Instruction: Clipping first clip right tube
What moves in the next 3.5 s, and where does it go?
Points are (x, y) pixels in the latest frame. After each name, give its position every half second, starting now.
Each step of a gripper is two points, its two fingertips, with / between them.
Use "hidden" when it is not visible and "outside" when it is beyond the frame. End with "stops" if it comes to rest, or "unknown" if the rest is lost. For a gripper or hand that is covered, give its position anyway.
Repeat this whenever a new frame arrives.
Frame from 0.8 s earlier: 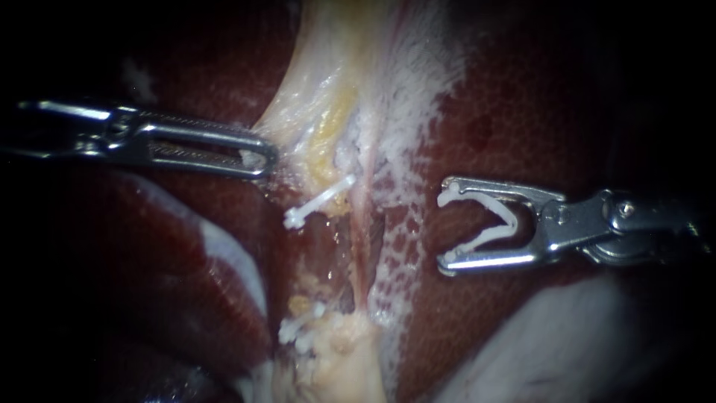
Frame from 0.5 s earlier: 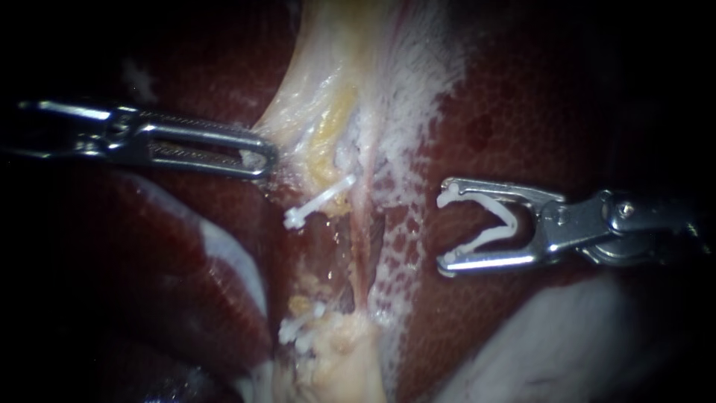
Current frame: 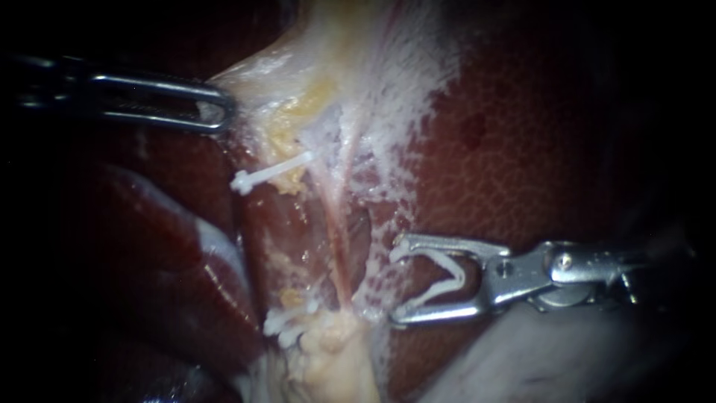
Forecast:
white surgical clip: (431, 278) (387, 283) (366, 284) (347, 315) (351, 320) (353, 319) (351, 313) (351, 313)
right gripper: (397, 240)/(393, 320) (357, 245)/(349, 320) (337, 250)/(328, 321) (321, 279)/(304, 354) (325, 285)/(309, 357) (324, 293)/(310, 346) (319, 301)/(309, 327) (319, 302)/(310, 328)

